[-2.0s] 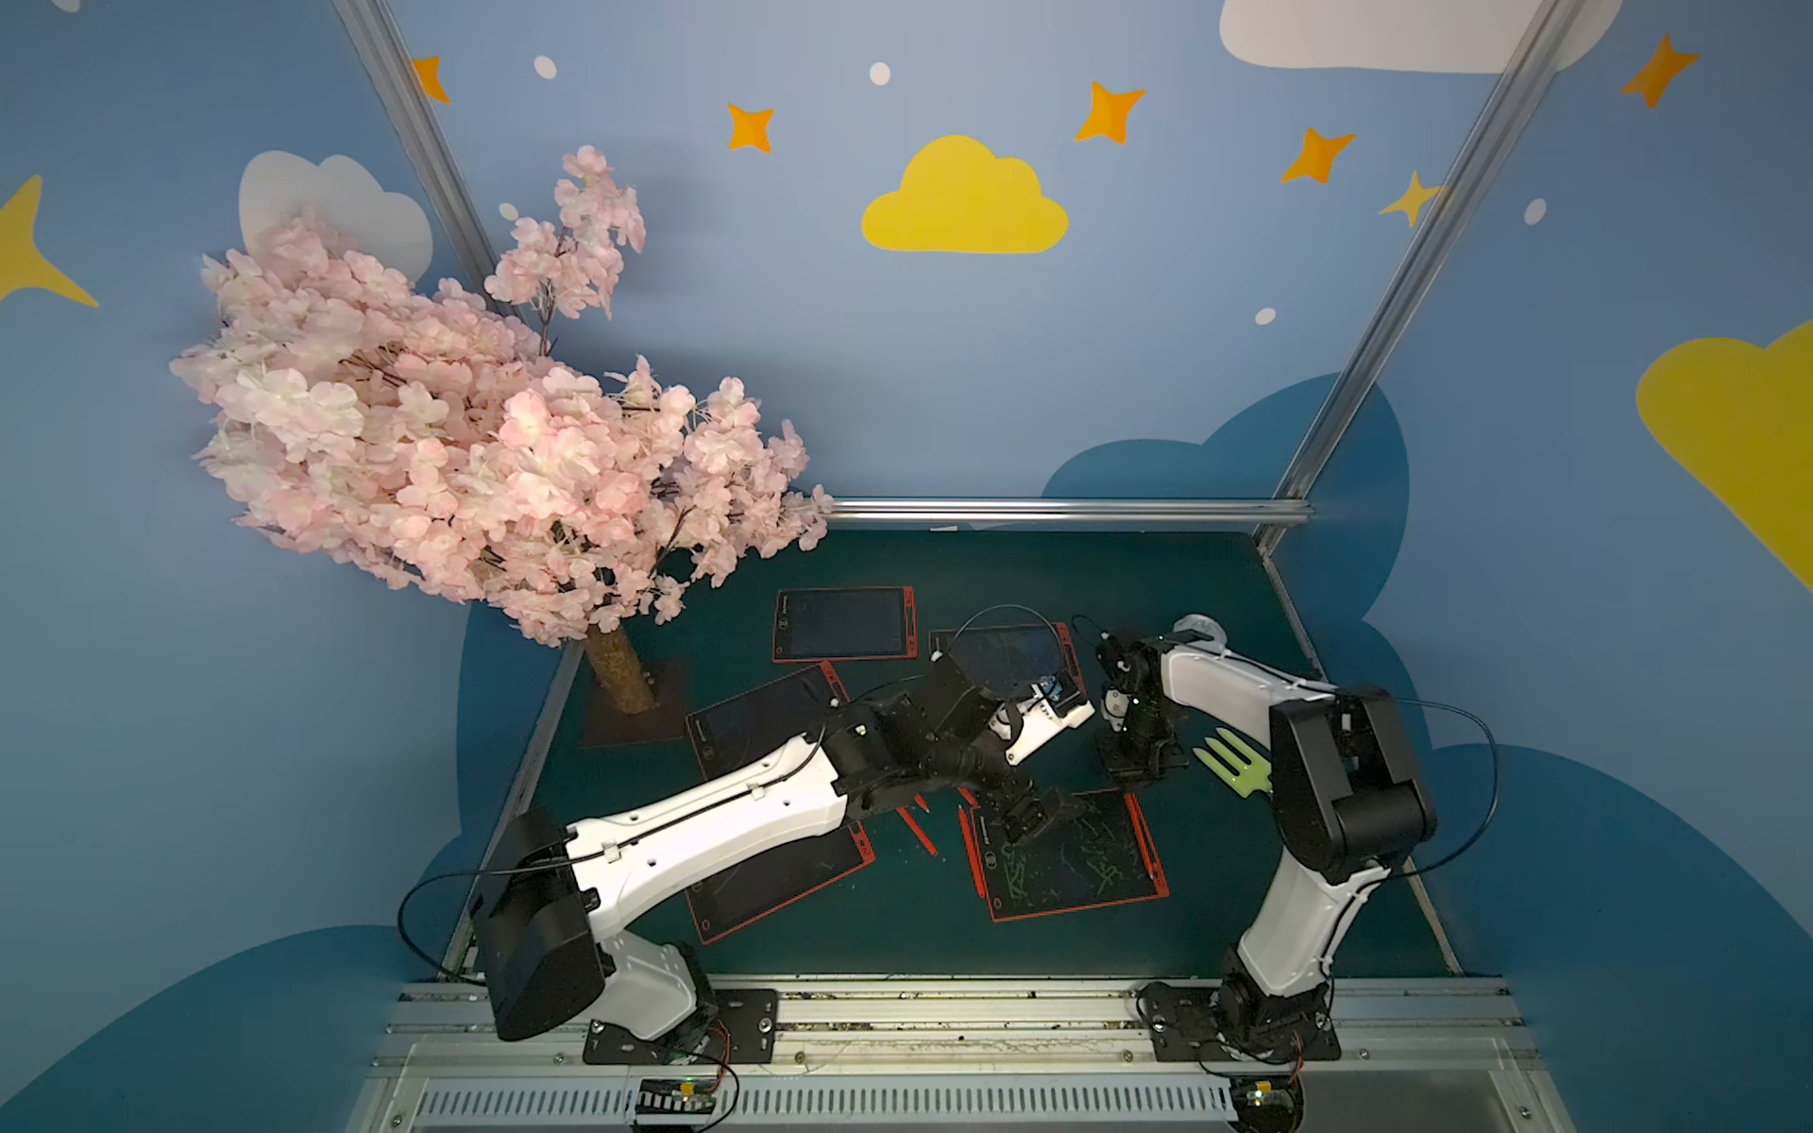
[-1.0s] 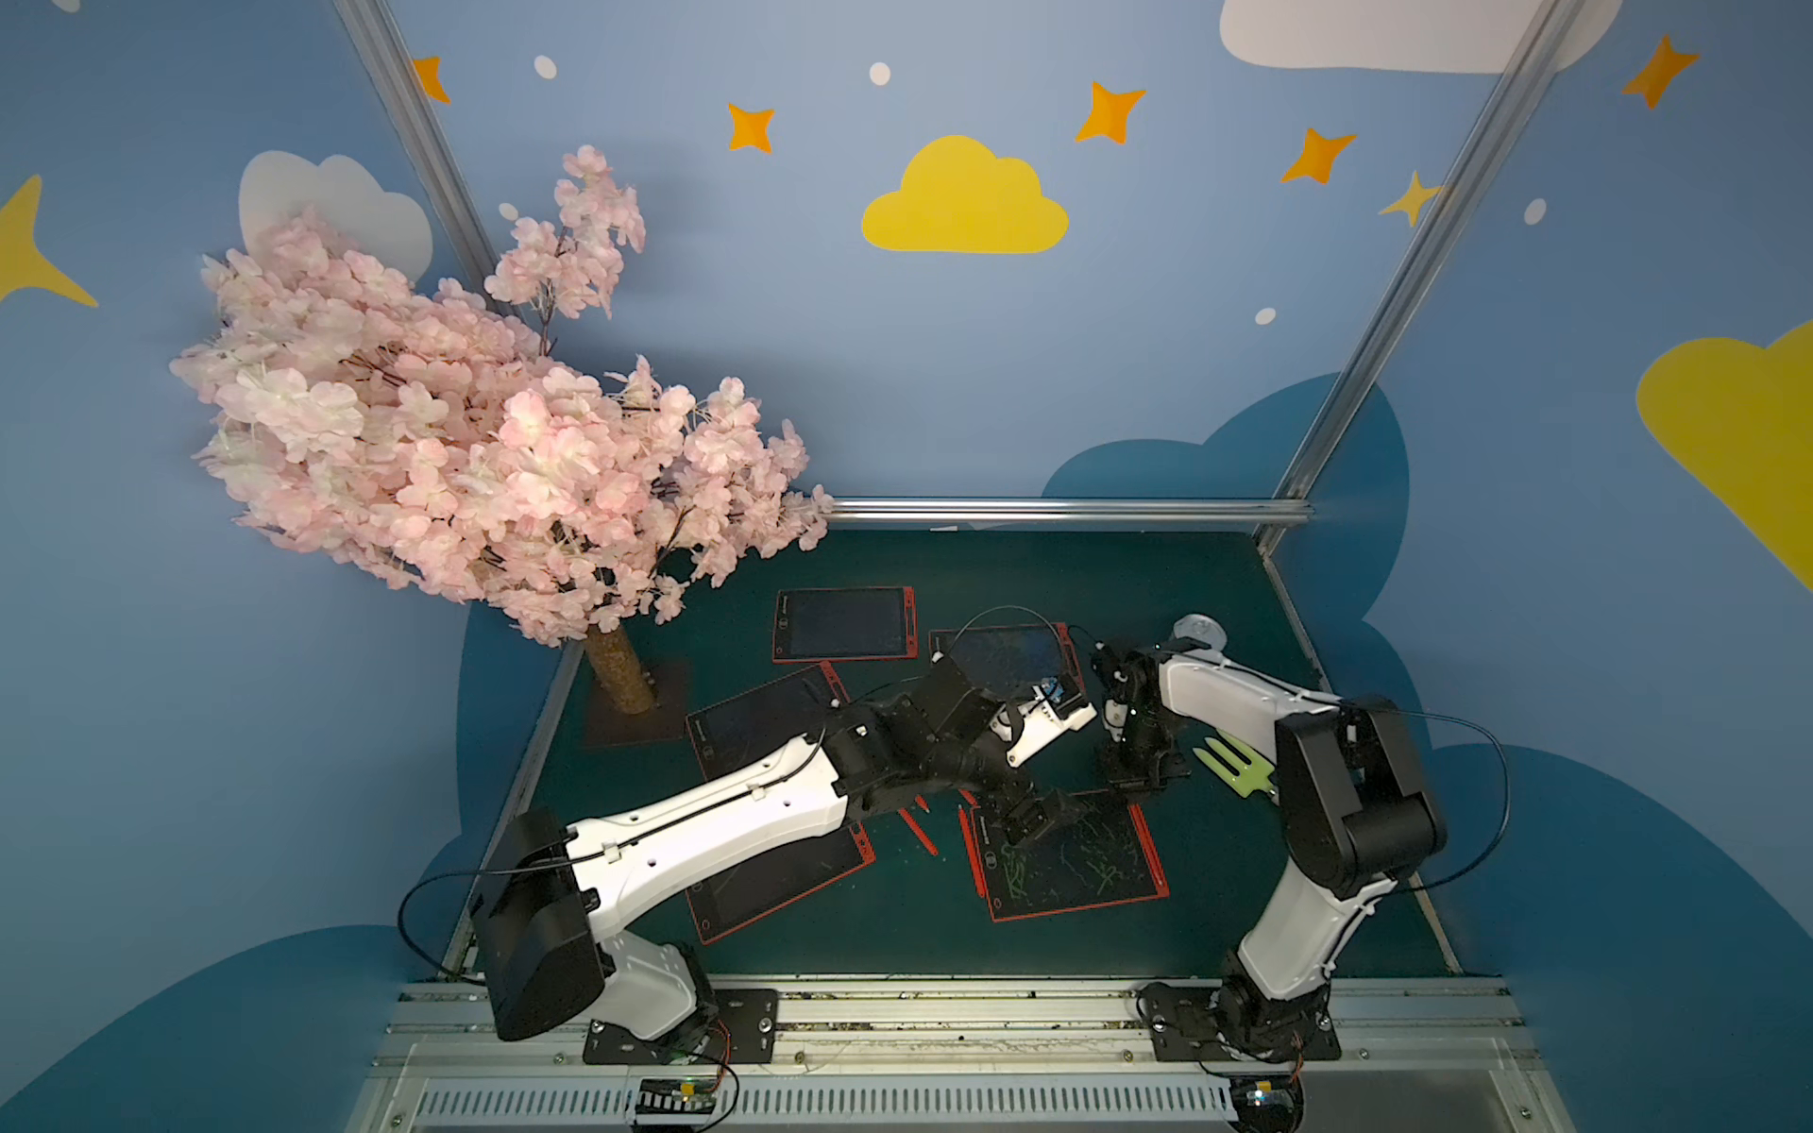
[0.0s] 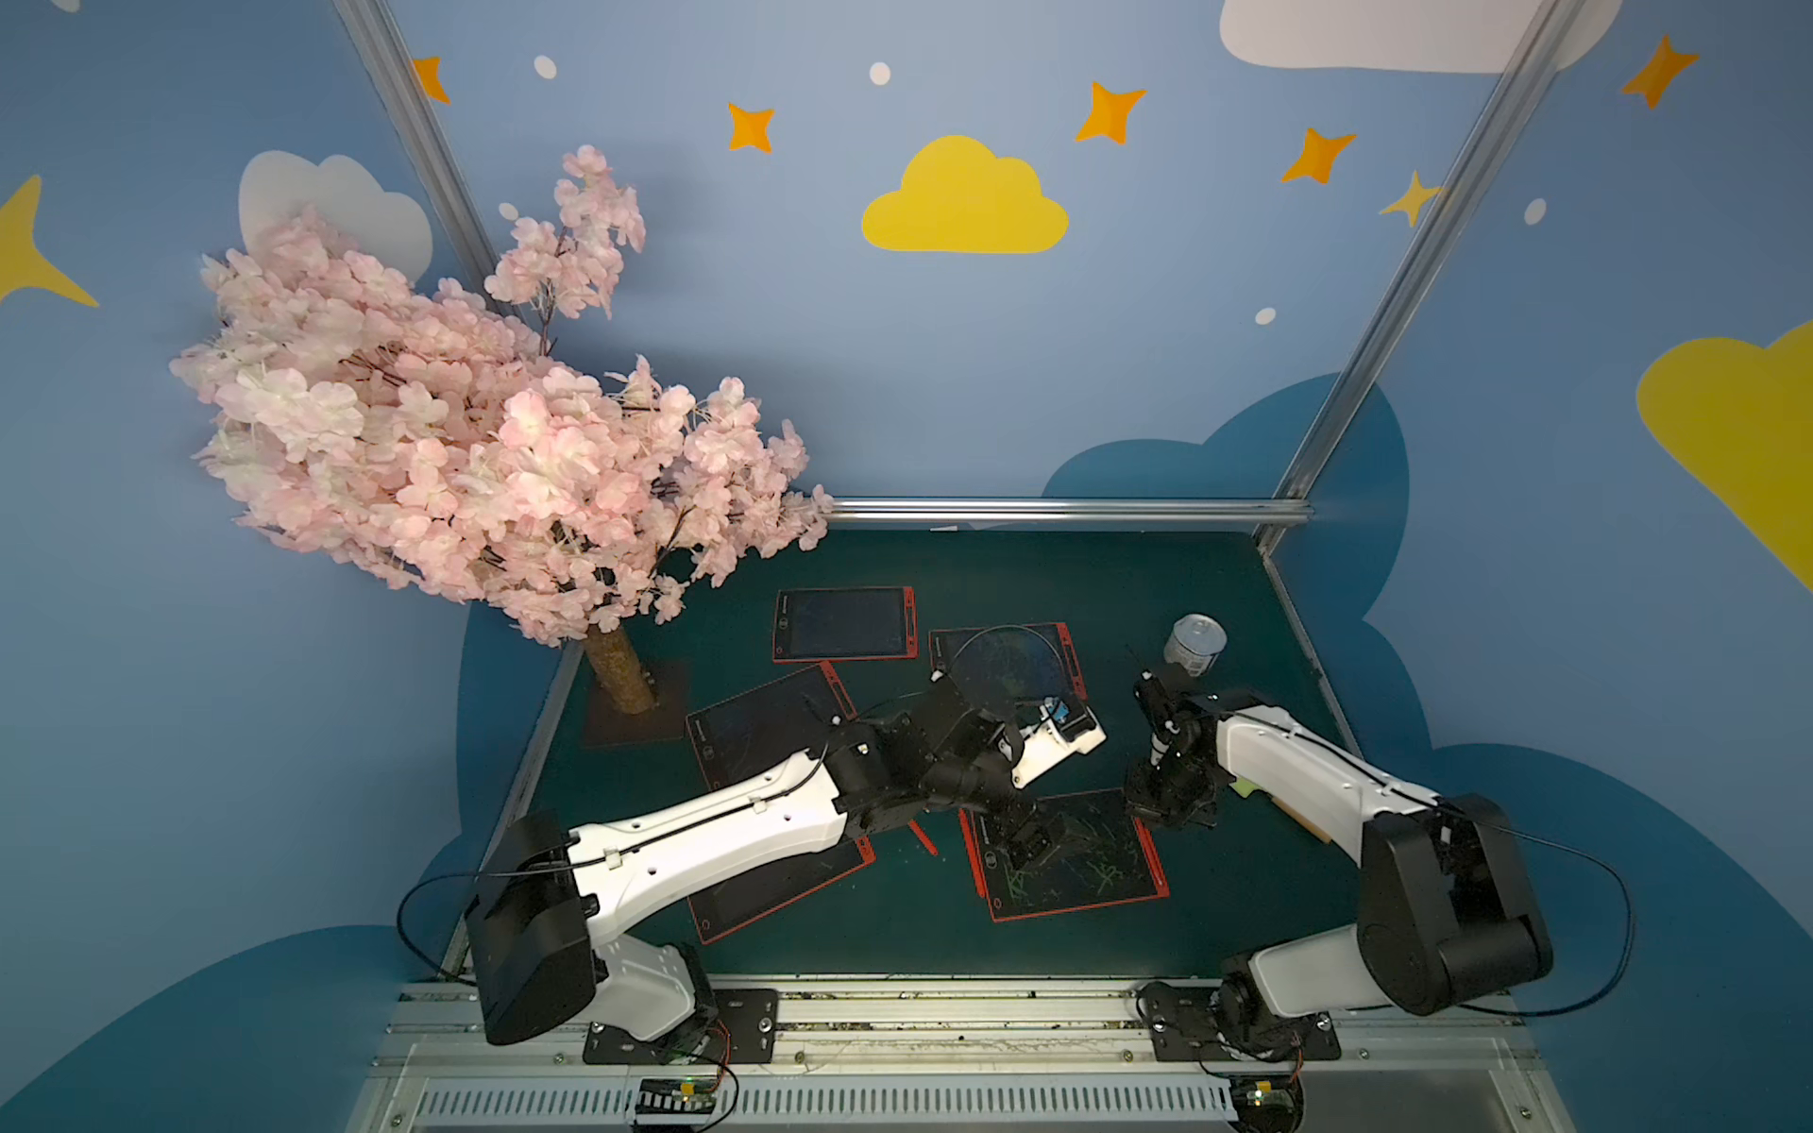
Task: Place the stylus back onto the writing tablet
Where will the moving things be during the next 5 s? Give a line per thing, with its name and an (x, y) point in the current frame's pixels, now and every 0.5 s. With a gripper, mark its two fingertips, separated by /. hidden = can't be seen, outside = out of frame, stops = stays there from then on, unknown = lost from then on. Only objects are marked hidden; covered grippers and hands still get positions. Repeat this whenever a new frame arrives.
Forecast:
left gripper: (1023, 864)/(1062, 833) (1023, 864)/(1062, 833) (1023, 864)/(1062, 833) (1023, 864)/(1062, 833) (1023, 864)/(1062, 833) (1023, 864)/(1062, 833) (1021, 863)/(1059, 831) (1013, 860)/(1045, 819) (1005, 857)/(1031, 808) (998, 865)/(1011, 811) (1003, 883)/(1009, 830)
right gripper: (1139, 819)/(1153, 821) (1139, 819)/(1153, 821) (1138, 820)/(1152, 823) (1136, 821)/(1151, 824) (1136, 821)/(1150, 824) (1136, 820)/(1150, 822) (1135, 817)/(1147, 817) (1129, 808)/(1132, 795) (1123, 799)/(1117, 772) (1124, 791)/(1113, 757) (1122, 793)/(1110, 759)

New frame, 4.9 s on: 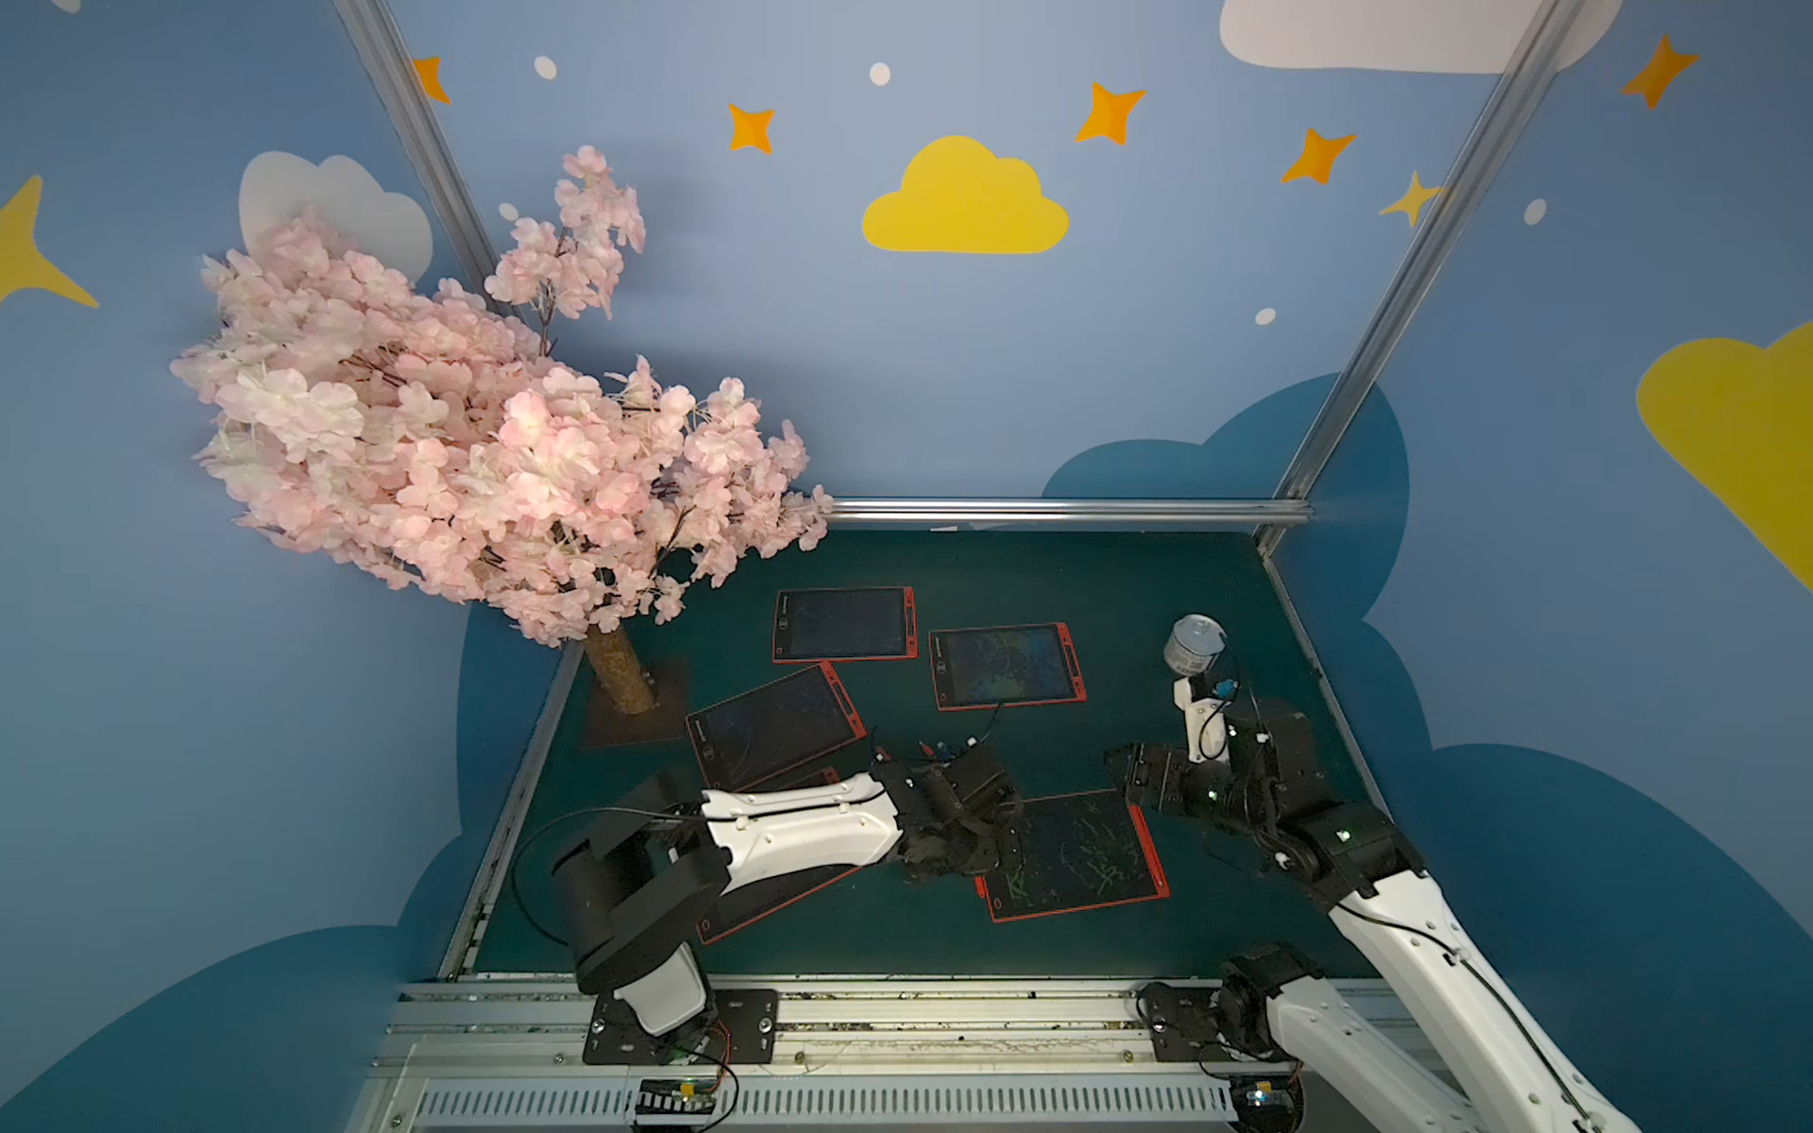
red-framed writing tablet with green scribbles: (1068, 855) (1068, 855) (1068, 855) (1070, 855) (1074, 854) (1082, 853) (1115, 849) (1146, 847) (1161, 847) stops
red stylus: (1144, 836) (1144, 836) (1144, 836) (1146, 836) (1149, 834) (1159, 836) (1192, 839) (1222, 837) stops
left gripper: (1003, 881)/(1009, 827) (1003, 889)/(1011, 841) (1003, 900)/(1021, 857) (1006, 904)/(1031, 864) (1009, 881)/(1032, 849) (1011, 850)/(1034, 824) (1046, 848)/(1067, 824) (1081, 851)/(1099, 826) (1075, 828)/(1090, 795) (1005, 777)/(1027, 744) (955, 752)/(980, 728)
right gripper: (1122, 793)/(1110, 759) (1122, 793)/(1110, 759) (1122, 793)/(1110, 759) (1122, 793)/(1110, 759) (1124, 795)/(1112, 761) (1128, 796)/(1116, 762) (1140, 800)/(1131, 766) (1151, 804)/(1141, 770) (1147, 790)/(1137, 758) (1117, 754)/(1110, 725) (1085, 761)/(1078, 731)

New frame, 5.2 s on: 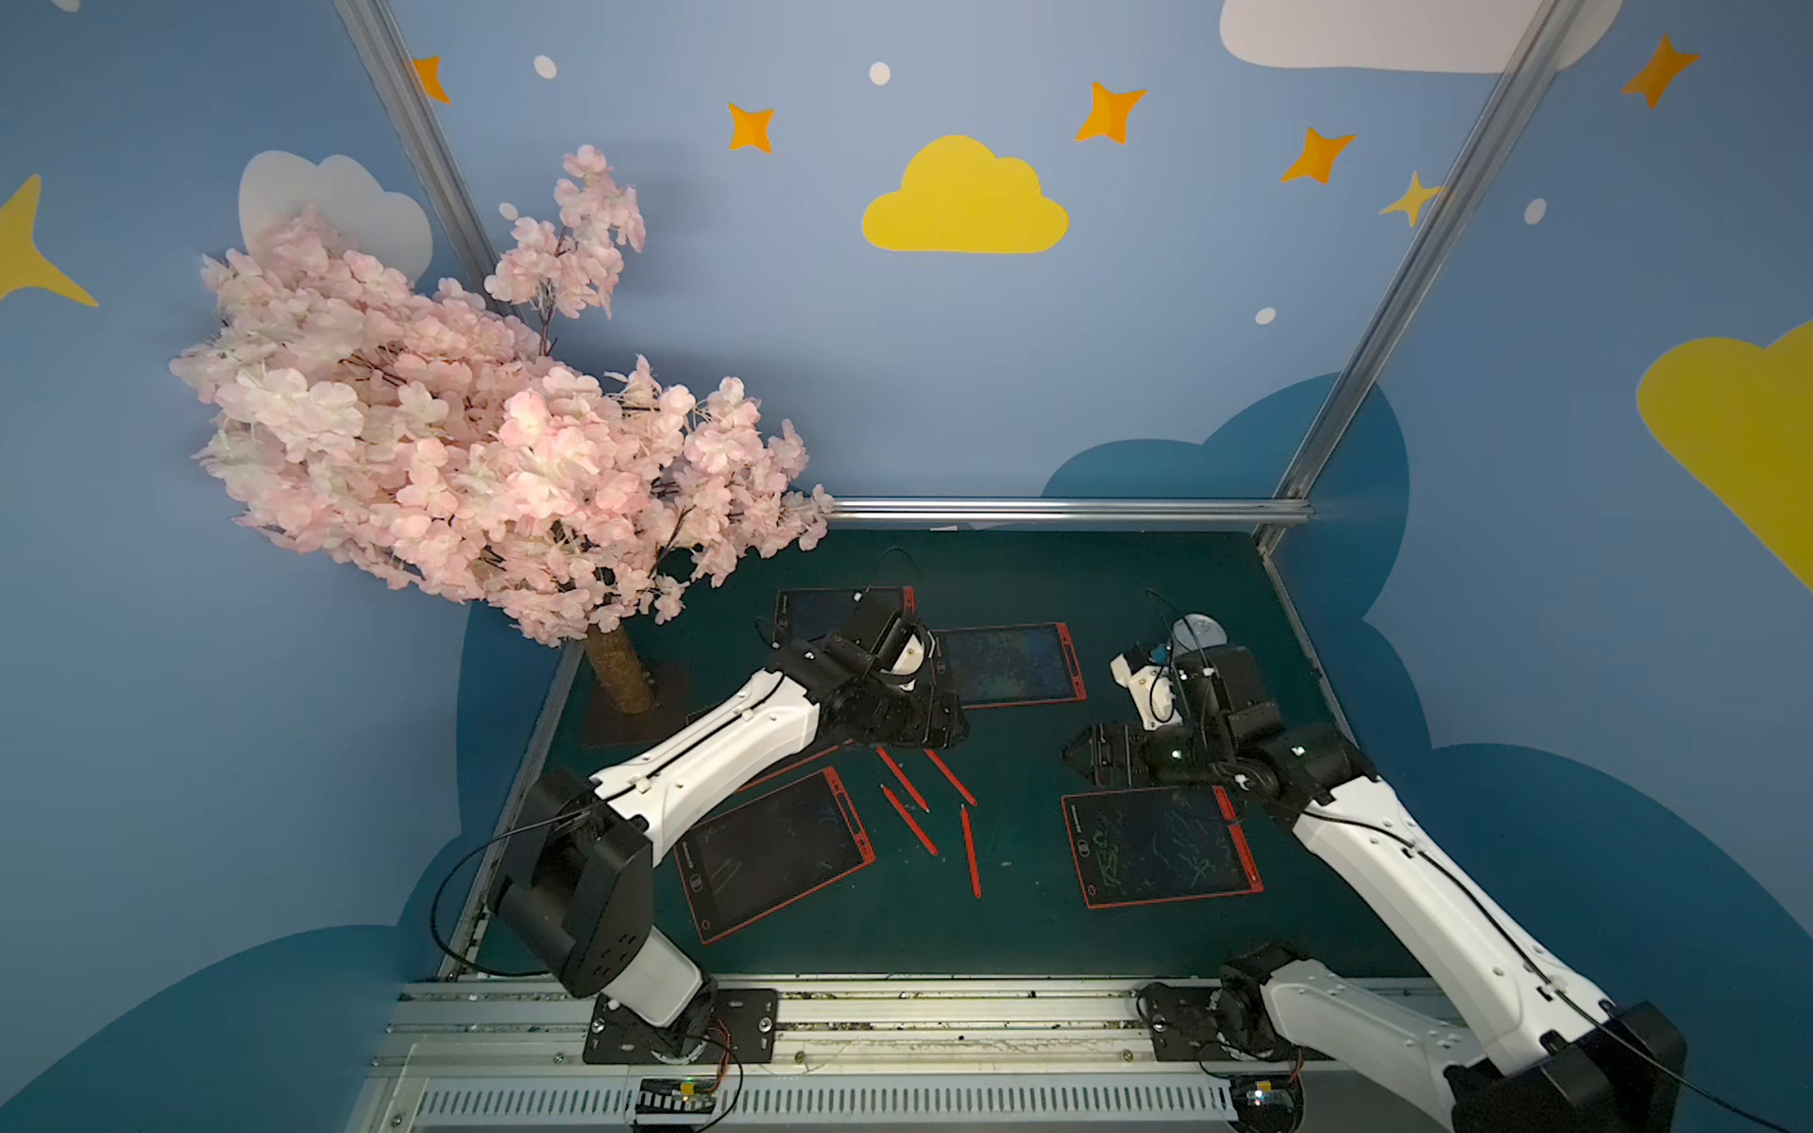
red stylus: (946, 773) (946, 773) (946, 773) (946, 773) (946, 773) (946, 774) (944, 778) (948, 772) (949, 765) (989, 719) (997, 708)
left gripper: (943, 748)/(966, 728) (913, 757)/(945, 735) (911, 752)/(943, 732) (912, 762)/(943, 742) (912, 765)/(942, 746) (913, 764)/(940, 748) (925, 757)/(939, 752) (931, 749)/(945, 744) (935, 742)/(949, 736) (986, 694)/(992, 683) (997, 680)/(1003, 668)
right gripper: (1074, 776)/(1065, 745) (1090, 795)/(1084, 764) (1096, 808)/(1090, 774) (1096, 810)/(1091, 776) (1098, 810)/(1092, 776) (1099, 810)/(1094, 776) (1105, 810)/(1099, 776) (1105, 810)/(1099, 776) (1105, 810)/(1099, 776) (1096, 793)/(1091, 759) (1079, 748)/(1074, 722)

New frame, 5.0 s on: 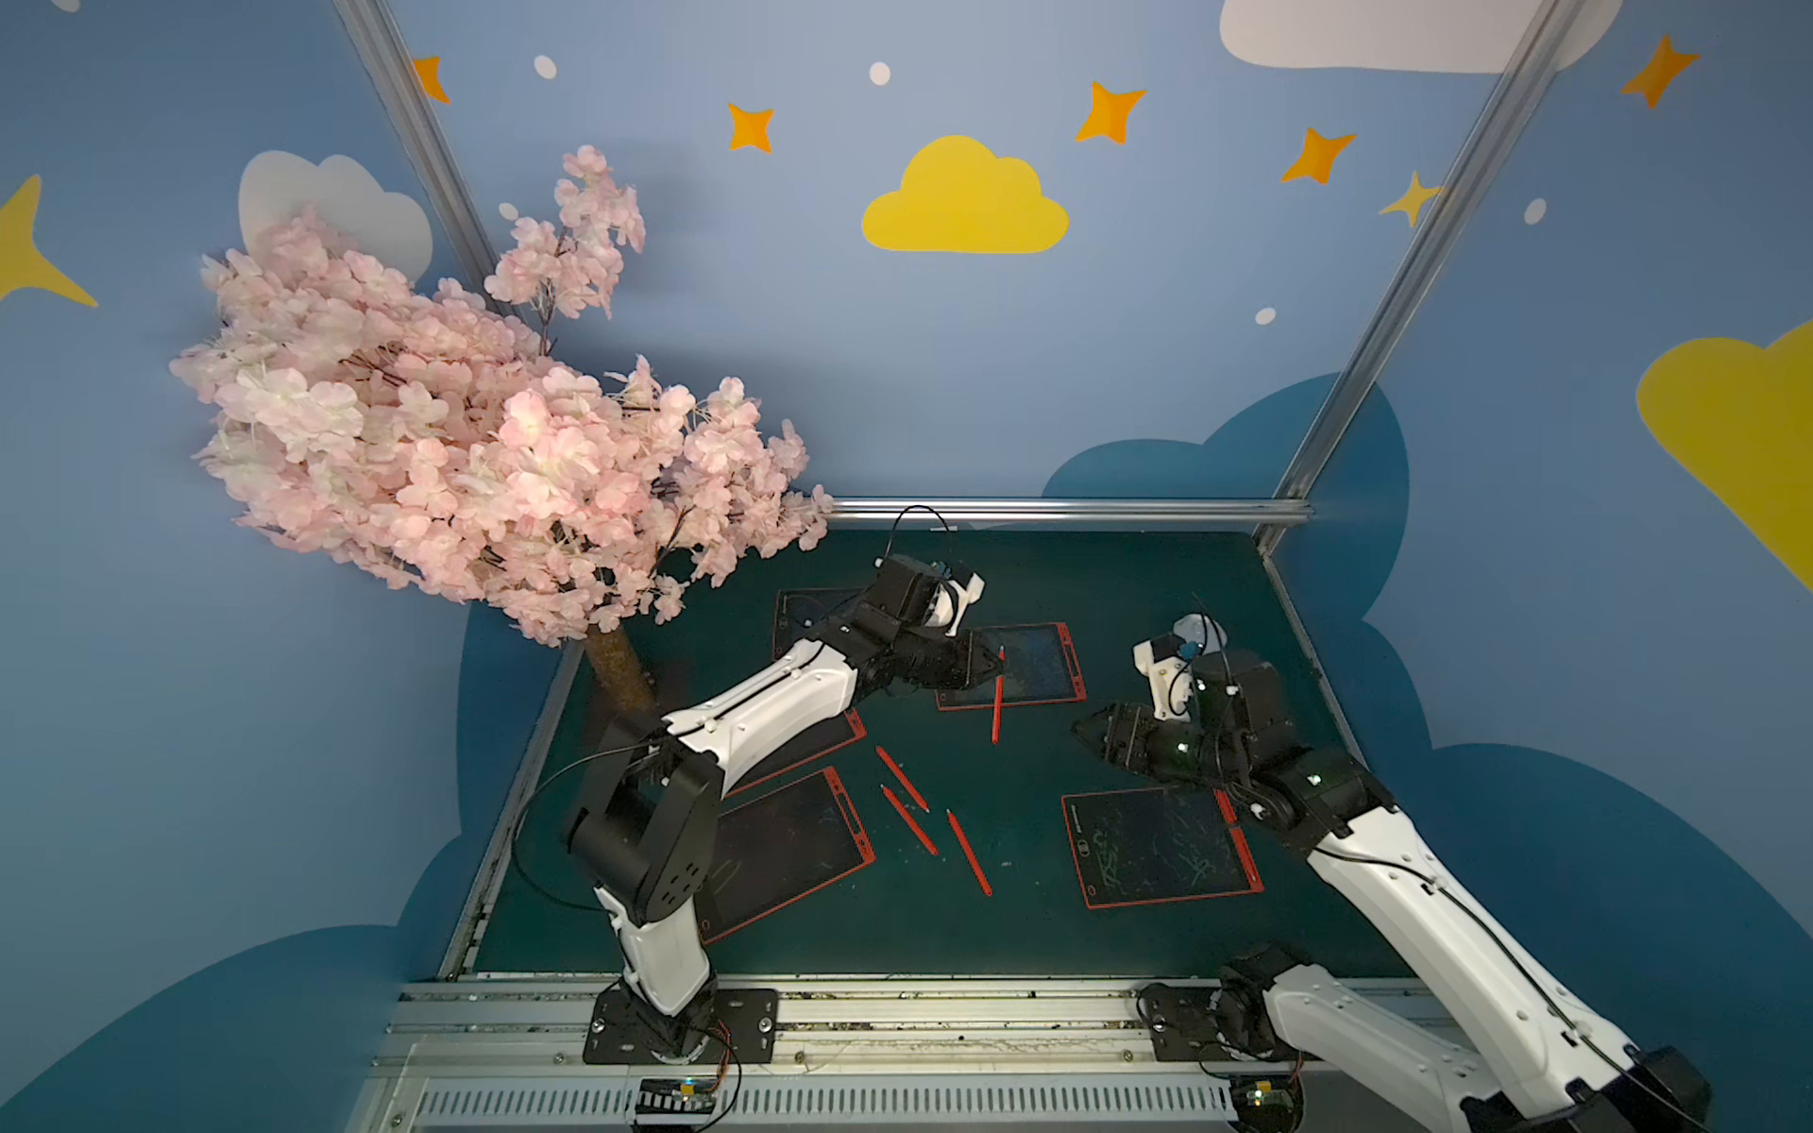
red stylus: (997, 708) (996, 710) (995, 713) (994, 714) (994, 714) (994, 714) (992, 714) (999, 716) (1059, 708) (1076, 683) (1077, 672)
left gripper: (997, 680)/(1003, 668) (996, 682)/(1002, 671) (995, 685)/(1001, 673) (994, 685)/(1000, 674) (994, 685)/(1000, 674) (994, 685)/(1000, 674) (994, 686)/(1000, 671) (992, 690)/(1005, 664) (1005, 723)/(1028, 692) (1006, 760)/(1036, 729) (1007, 770)/(1039, 738)
right gripper: (1079, 748)/(1074, 722) (1051, 732)/(1045, 706) (1023, 717)/(1017, 689) (1006, 710)/(1000, 683) (997, 708)/(992, 682) (991, 699)/(992, 680) (989, 697)/(992, 686) (996, 699)/(999, 688) (1056, 691)/(1057, 679) (1071, 668)/(1073, 657) (1070, 656)/(1076, 648)

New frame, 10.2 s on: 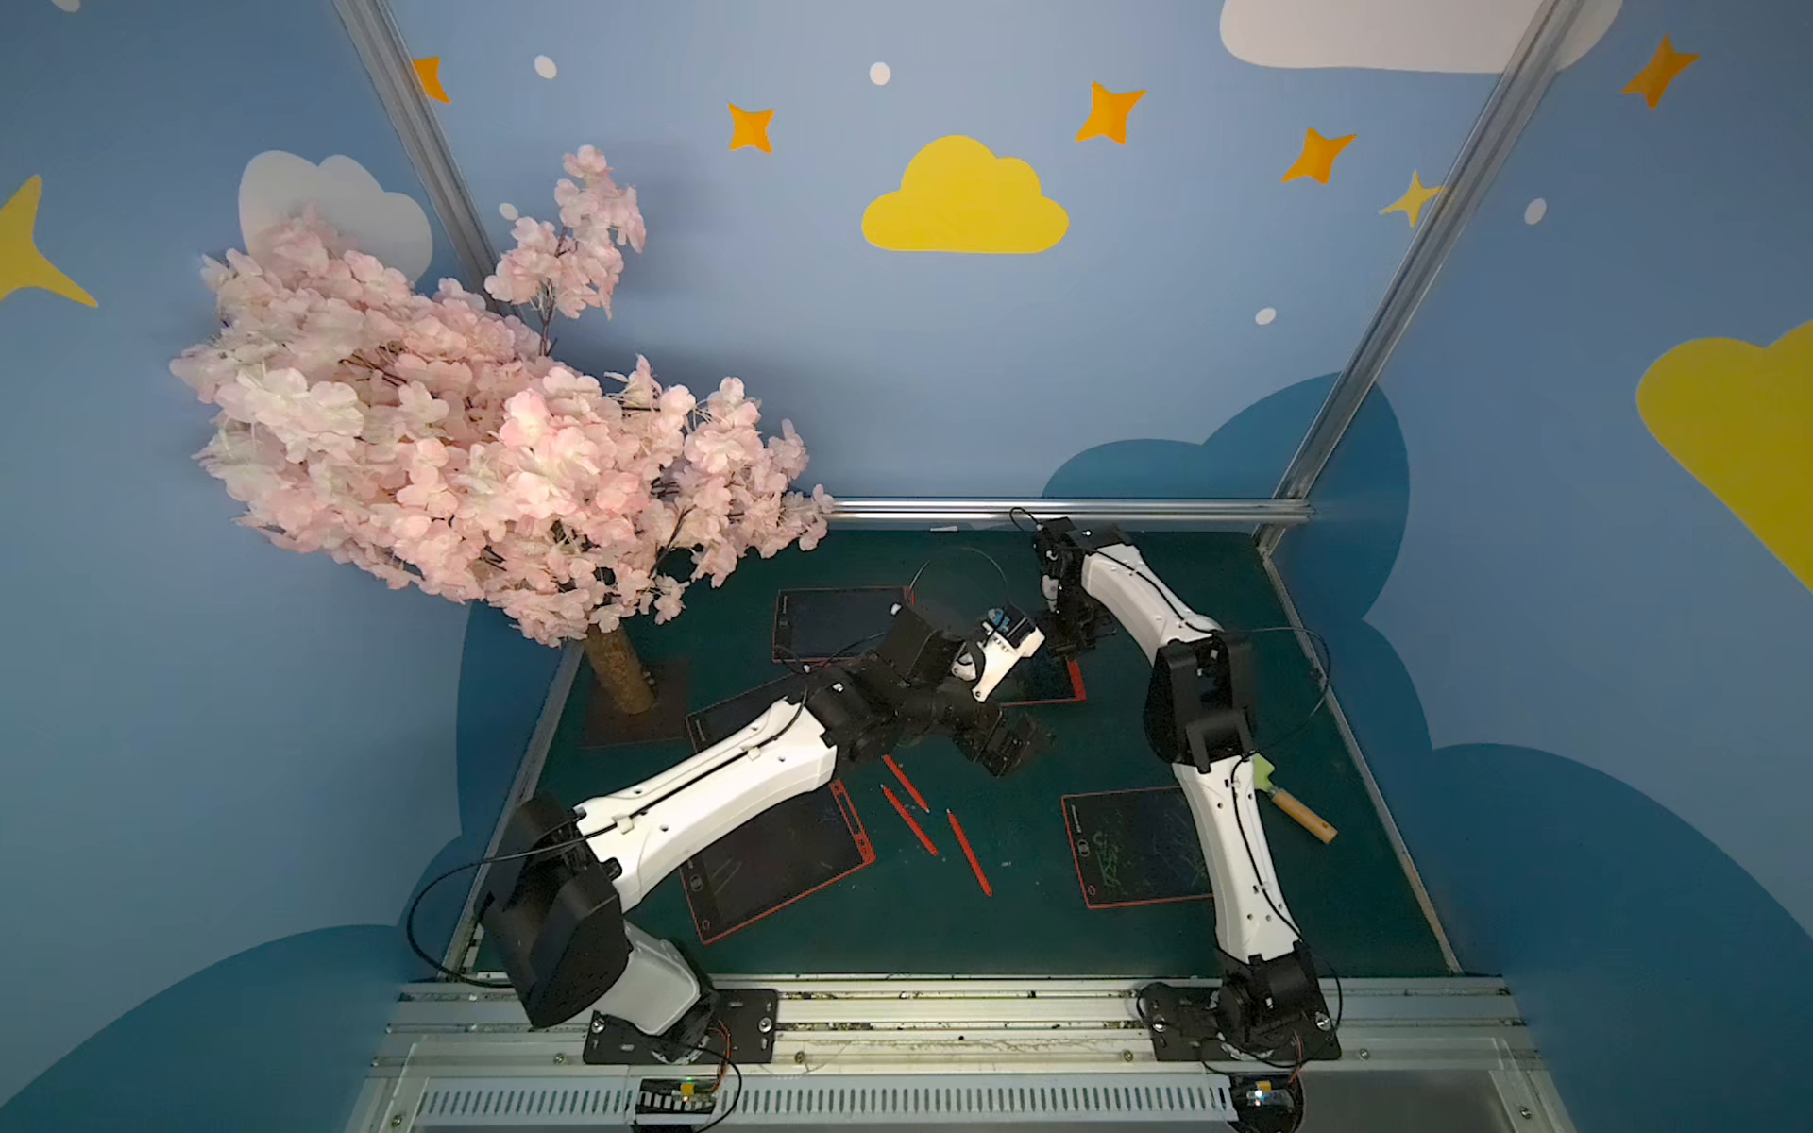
right gripper: (1065, 654)/(1079, 654) (1067, 659)/(1081, 659) (1066, 655)/(1081, 655) (1062, 643)/(1077, 643) (1060, 640)/(1074, 640) (1061, 642)/(1075, 642) (1039, 629)/(1054, 629) (977, 609)/(994, 611) (940, 597)/(957, 602) (924, 592)/(941, 600) (917, 601)/(934, 607)

